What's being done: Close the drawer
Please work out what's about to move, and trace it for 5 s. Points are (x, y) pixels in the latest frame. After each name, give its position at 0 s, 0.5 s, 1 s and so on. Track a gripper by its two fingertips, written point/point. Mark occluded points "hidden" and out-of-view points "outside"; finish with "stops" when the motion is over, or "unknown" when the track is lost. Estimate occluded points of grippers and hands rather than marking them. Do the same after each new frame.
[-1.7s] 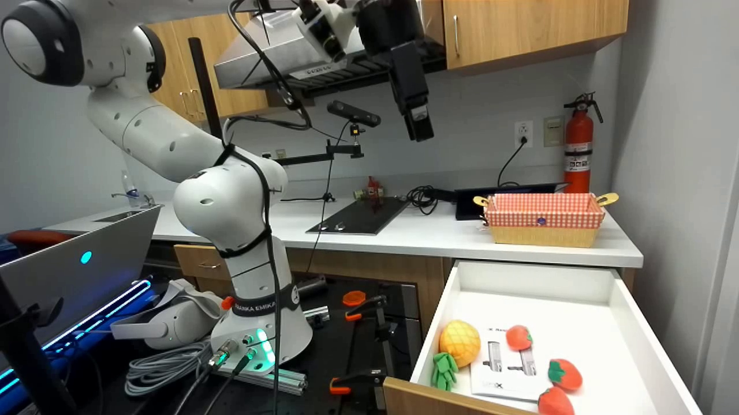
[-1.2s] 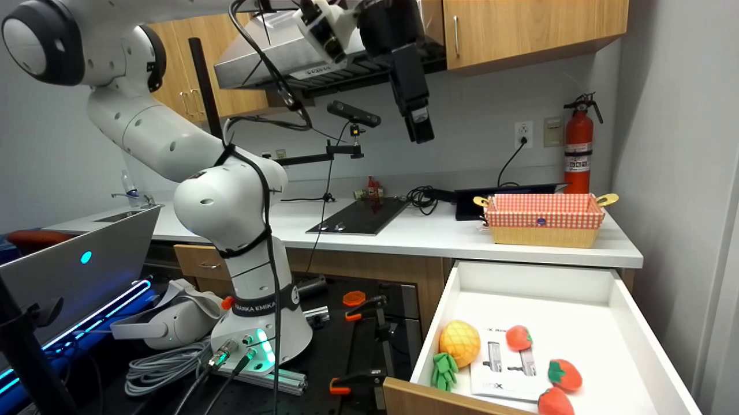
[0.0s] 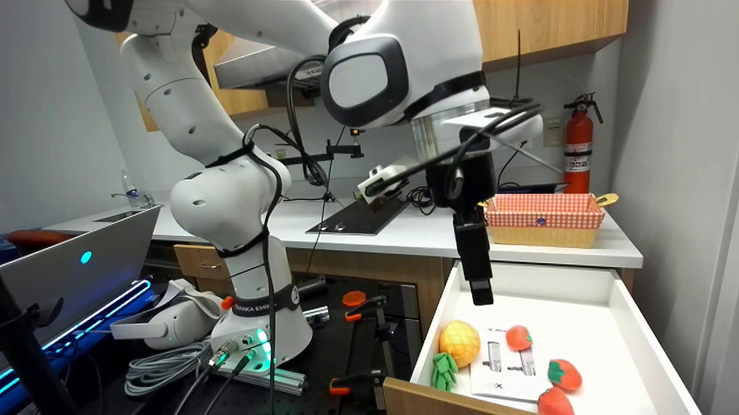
wooden drawer with white interior: (550, 355) (550, 355) (550, 355) (550, 355) (550, 355) (550, 355) (550, 355) (550, 353) (551, 348) (549, 335) (547, 322)
gripper: (484, 302)/(478, 268) (526, 370)/(517, 324) outside/(586, 391) outside outside outside outside outside (617, 406)/(617, 405) (584, 358)/(584, 358) (556, 327)/(556, 327)

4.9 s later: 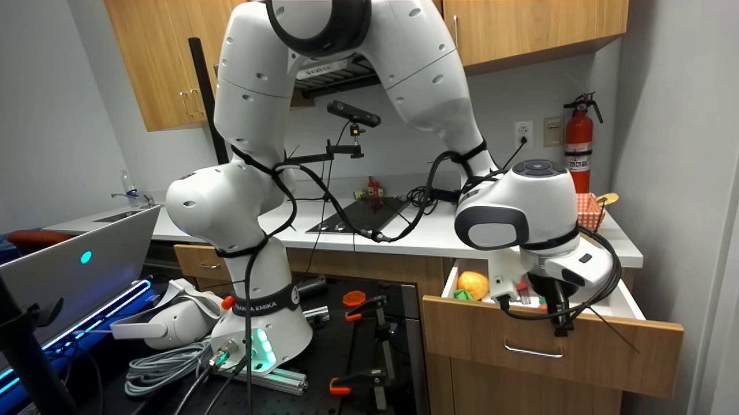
wooden drawer with white interior: (547, 325) (545, 314) (543, 306) (541, 300) (540, 297) stops
gripper: (561, 335)/(561, 335) (547, 308)/(547, 308) (537, 289)/(537, 289) (523, 275)/(523, 275) (519, 271)/(519, 271) (519, 271)/(519, 270) (515, 263)/(515, 263) (515, 263)/(515, 262) (524, 263)/(524, 263) (543, 275)/(543, 275) (560, 268)/(560, 268)

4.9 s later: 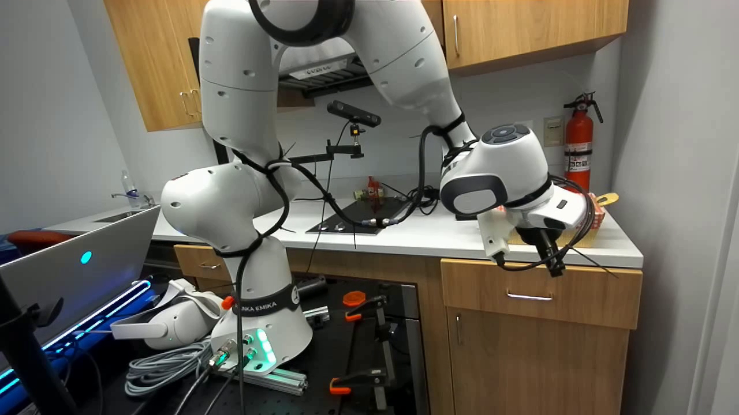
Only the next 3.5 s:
gripper: (556, 274)/(556, 274) (562, 252)/(562, 252) (539, 244)/(539, 243) (527, 252)/(517, 234) (530, 255)/(511, 226) (535, 250)/(513, 222) stops

